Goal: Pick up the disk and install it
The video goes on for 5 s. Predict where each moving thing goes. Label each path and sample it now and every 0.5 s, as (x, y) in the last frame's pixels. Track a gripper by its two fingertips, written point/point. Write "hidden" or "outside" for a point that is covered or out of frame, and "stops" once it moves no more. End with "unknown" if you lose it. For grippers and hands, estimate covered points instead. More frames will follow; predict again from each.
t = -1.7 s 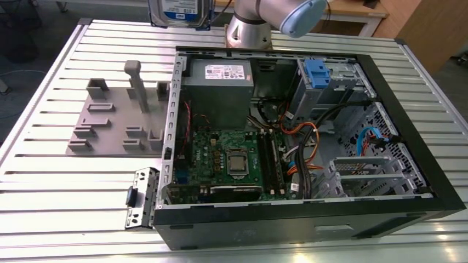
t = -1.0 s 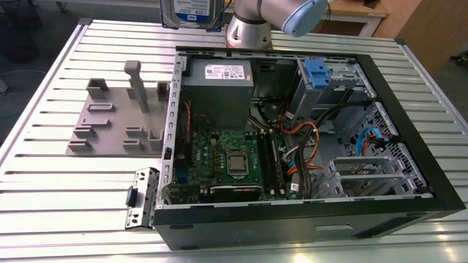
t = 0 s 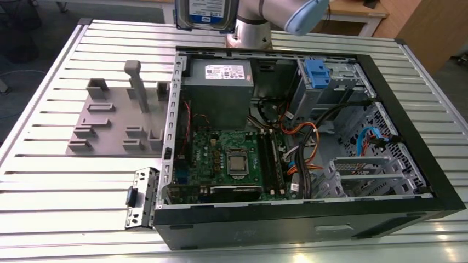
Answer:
hard disk in blue caddy: (206, 7) (212, 8) (218, 8) (224, 9) (231, 9) (237, 9) (244, 9) (250, 10) (257, 11) (264, 11) (271, 12)

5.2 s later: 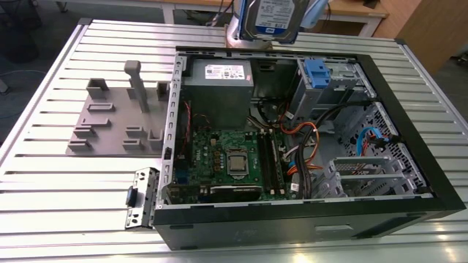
hard disk in blue caddy: (273, 12) (278, 15) (280, 18) (282, 20) (283, 22) (284, 23) (285, 24) (286, 26) (287, 27) stops
gripper: outside outside outside outside/(280, 0) outside/(281, 4) outside/(282, 6) outside/(282, 8) outside/(283, 9) (280, 0)/(283, 11) stops

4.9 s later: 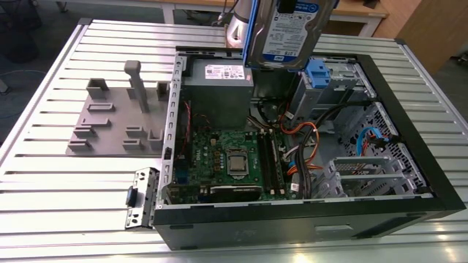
hard disk in blue caddy: (289, 29) (290, 31) (291, 32) (292, 34) (292, 35) (293, 37) (294, 38) (296, 40) (297, 42) stops
gripper: (281, 3)/(284, 13) (282, 5)/(284, 16) (282, 7)/(285, 18) (283, 9)/(286, 20) (283, 11)/(286, 22) (284, 12)/(287, 24) (284, 14)/(287, 26) (285, 16)/(288, 28) (286, 18)/(289, 30) (286, 20)/(289, 33) (287, 23)/(290, 35)

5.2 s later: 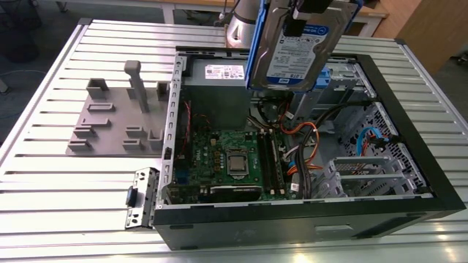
hard disk in blue caddy: (299, 45) (300, 47) (301, 49) (301, 51) (302, 55) (304, 62) (308, 70) (313, 76) (319, 82) (325, 88) (332, 92)
gripper: (287, 23)/(290, 36) (288, 25)/(291, 38) (288, 27)/(292, 40) (288, 31)/(292, 44) (288, 35)/(292, 49) (289, 43)/(293, 57) (292, 53)/(295, 68) (294, 63)/(298, 79) (295, 68)/(299, 85) (303, 71)/(308, 88) (318, 73)/(323, 90)

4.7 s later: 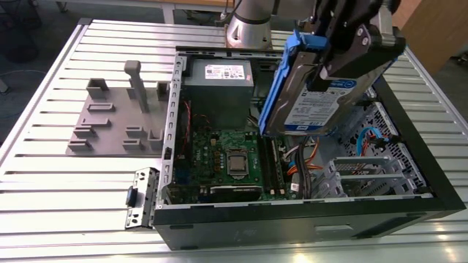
hard disk in blue caddy: (327, 91) (336, 92) (344, 94) (353, 95) (361, 97) (366, 98) (372, 99) (377, 101) (383, 102) (388, 104) (394, 106)
gripper: (309, 72)/(314, 88) (323, 74)/(328, 91) (333, 76)/(339, 92) (340, 77)/(346, 94) (345, 79)/(352, 96) (350, 80)/(357, 97) (356, 82)/(363, 99) (362, 83)/(369, 100) (367, 85)/(375, 102) (372, 87)/(380, 104) (377, 88)/(385, 105)

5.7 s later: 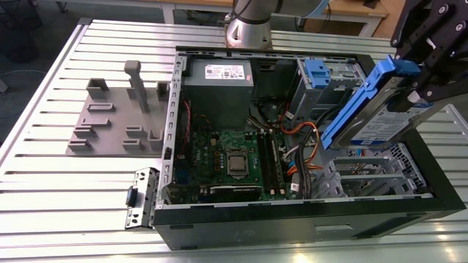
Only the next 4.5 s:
hard disk in blue caddy: (400, 108) (403, 110) (407, 112) (410, 114) (413, 116) (416, 118) (418, 121) (421, 125) (423, 130) (424, 132)
gripper: (384, 90)/(392, 107) (388, 92)/(397, 109) (392, 93)/(401, 111) (396, 95)/(405, 113) (399, 97)/(409, 114) (403, 99)/(412, 116) (406, 101)/(416, 119) (411, 107)/(421, 125) (414, 112)/(425, 130) (415, 113)/(426, 132)

